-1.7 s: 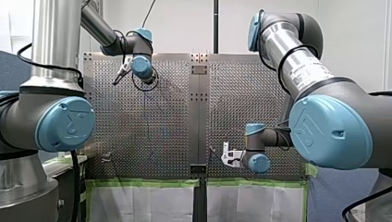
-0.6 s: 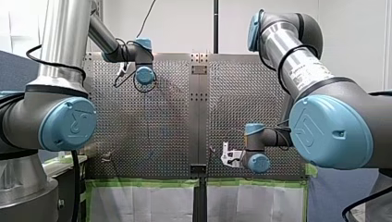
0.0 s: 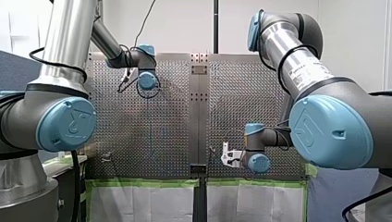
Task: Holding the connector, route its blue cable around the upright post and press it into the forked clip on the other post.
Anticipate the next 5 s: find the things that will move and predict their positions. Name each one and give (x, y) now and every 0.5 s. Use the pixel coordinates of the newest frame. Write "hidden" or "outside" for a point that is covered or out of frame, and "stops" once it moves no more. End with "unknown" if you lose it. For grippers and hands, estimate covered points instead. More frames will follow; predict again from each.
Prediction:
robot's left gripper: (151, 82) (148, 84) (152, 94) (155, 101) (152, 111) (147, 113) (152, 105) (145, 90) (147, 96) (145, 104) (146, 110)

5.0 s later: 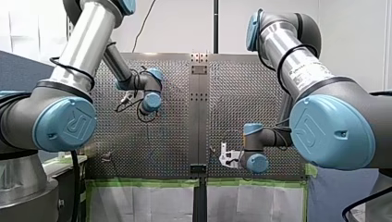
thin blue cable with connector: (148, 126) (148, 126) (148, 126) (148, 126) (148, 126) (148, 126) (149, 126) (154, 128) (159, 129) (164, 129) (168, 130)
robot's left gripper: (146, 110) (146, 124) (146, 138) (147, 137) (145, 149) (144, 155) (148, 164) (160, 168) (169, 171) (179, 170) (192, 167)

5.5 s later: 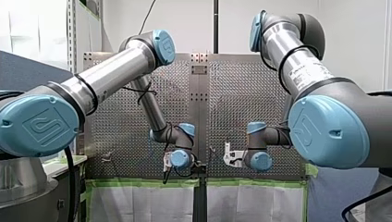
robot's left gripper: (194, 162) (193, 160) (192, 159) (202, 159) (204, 158) (202, 158) (198, 158) (200, 159) (200, 158) (203, 156) (205, 154)
robot's right gripper: (238, 156) (236, 154) (232, 153) (233, 153) (233, 154) (235, 154) (235, 154) (236, 155) (241, 154) (243, 151) (246, 150)

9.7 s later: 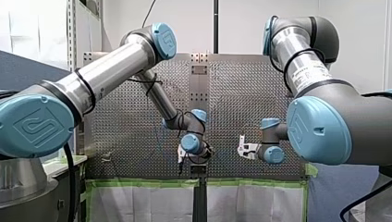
robot's left gripper: (209, 153) (211, 152) (213, 153) (214, 153) (214, 154) (214, 145) (210, 136) (204, 128) (198, 124) (191, 117) (181, 110)

